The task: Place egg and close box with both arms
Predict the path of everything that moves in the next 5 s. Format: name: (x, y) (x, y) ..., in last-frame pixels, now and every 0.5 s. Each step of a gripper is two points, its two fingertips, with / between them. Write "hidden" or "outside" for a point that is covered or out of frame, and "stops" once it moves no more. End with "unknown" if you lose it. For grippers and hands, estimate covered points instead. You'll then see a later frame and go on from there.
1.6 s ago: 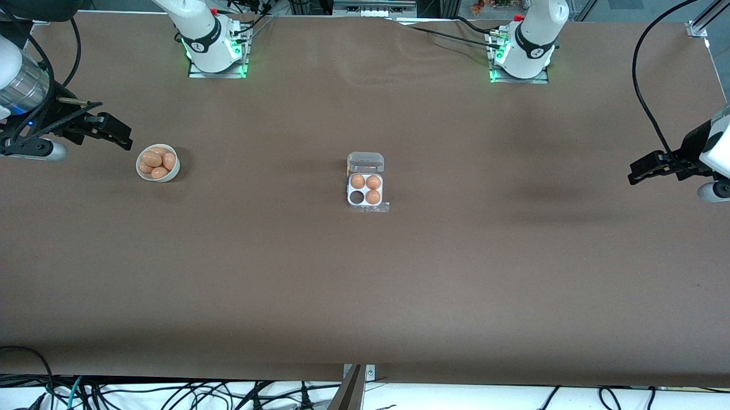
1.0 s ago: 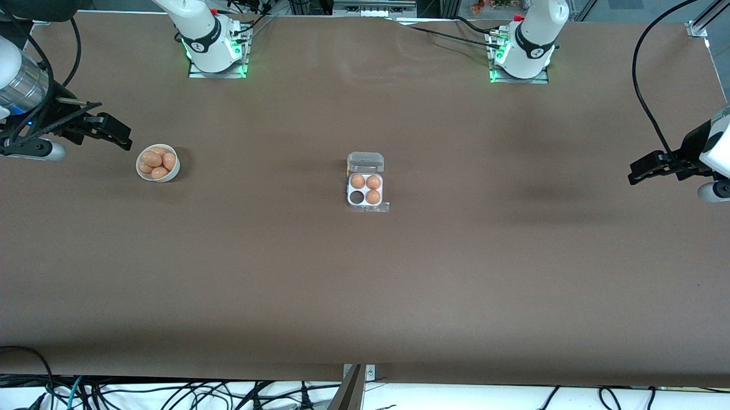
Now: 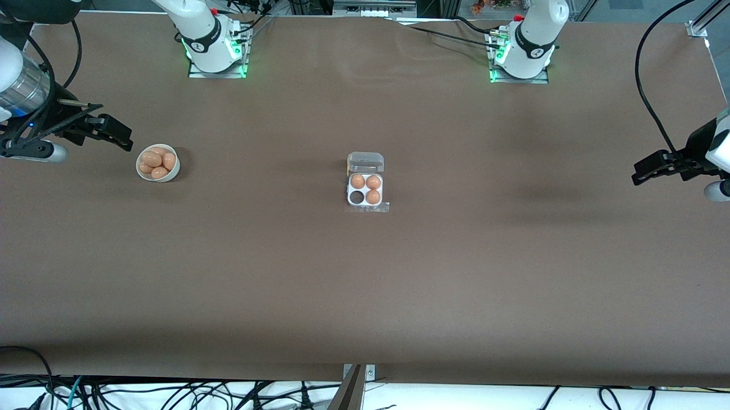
robot's right gripper: (84, 142)/(128, 147) (85, 142)/(128, 147) (85, 142)/(129, 148) (106, 152)/(146, 158) (128, 163)/(161, 168) (119, 159)/(149, 159) (132, 162)/(161, 160) (135, 162)/(164, 159) (144, 162)/(159, 160) stops

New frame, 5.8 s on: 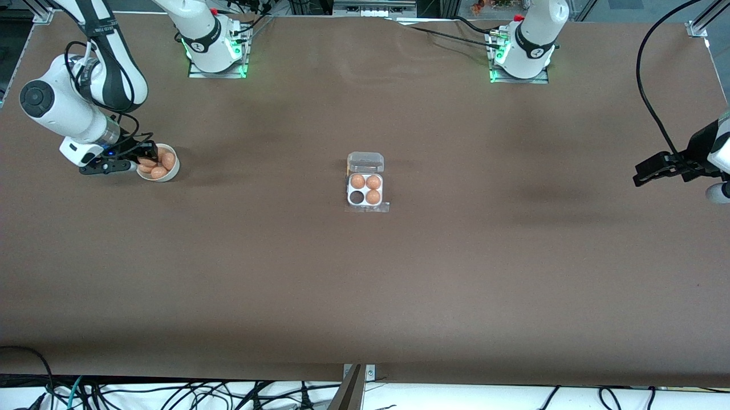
brown egg: (148, 161) (145, 163) (153, 167) hidden hidden hidden hidden hidden (357, 197) stops
robot's left gripper: (637, 182)/(682, 177) (637, 182)/(682, 177) (637, 182)/(682, 177) (639, 182)/(683, 177) (650, 182)/(697, 177) (649, 182)/(697, 176) (648, 181)/(696, 175) (649, 181)/(697, 175) (648, 181)/(696, 175) (643, 181)/(691, 175) (598, 169)/(640, 168)
robot's right gripper: (139, 161)/(154, 159) (135, 163)/(150, 161) (148, 169)/(165, 167) (203, 181)/(220, 181) (272, 180)/(288, 183) (323, 178)/(338, 184) (342, 188)/(357, 194) (346, 187)/(361, 193) (351, 188)/(365, 193) (343, 186)/(370, 197) (332, 202)/(360, 214)

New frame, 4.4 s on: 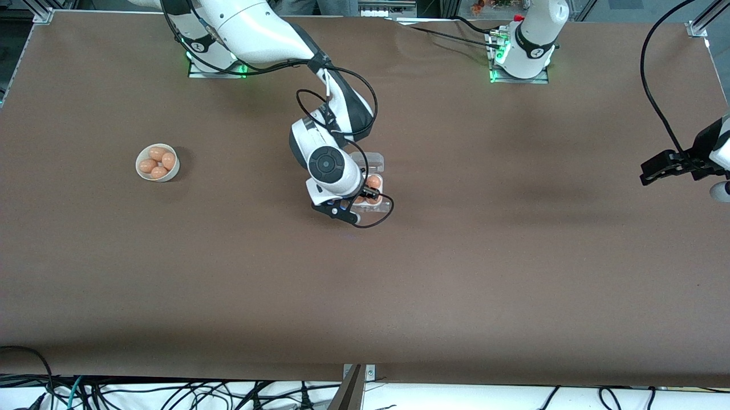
clear plastic egg box lid: (365, 163) (365, 163) (365, 163) (365, 163) (365, 163) hidden hidden hidden (365, 186) stops
robot's left gripper: (644, 181)/(692, 175) (608, 171)/(652, 169) (566, 162)/(605, 164) (499, 147)/(519, 148) (425, 124)/(434, 123) (391, 123)/(396, 122) (363, 132)/(367, 132) (358, 142)/(361, 142) (358, 152)/(361, 151) (362, 169)/(366, 168) (405, 211)/(427, 206)
robot's right gripper: (346, 186)/(368, 195) (338, 196)/(366, 208) (303, 211)/(333, 223) (261, 216)/(293, 228) (172, 208)/(209, 214) (90, 149)/(131, 153) (63, 132)/(106, 137) (69, 138)/(112, 143) stops

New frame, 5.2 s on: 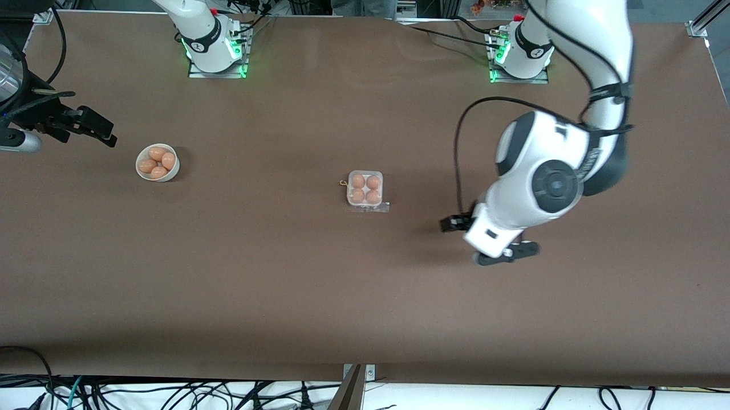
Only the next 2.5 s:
robot's left gripper: (448, 227)/(482, 221) (514, 244)/(552, 233) (600, 233)/(643, 224) (643, 195)/(687, 187) (640, 174)/(684, 167) (636, 169)/(680, 163)

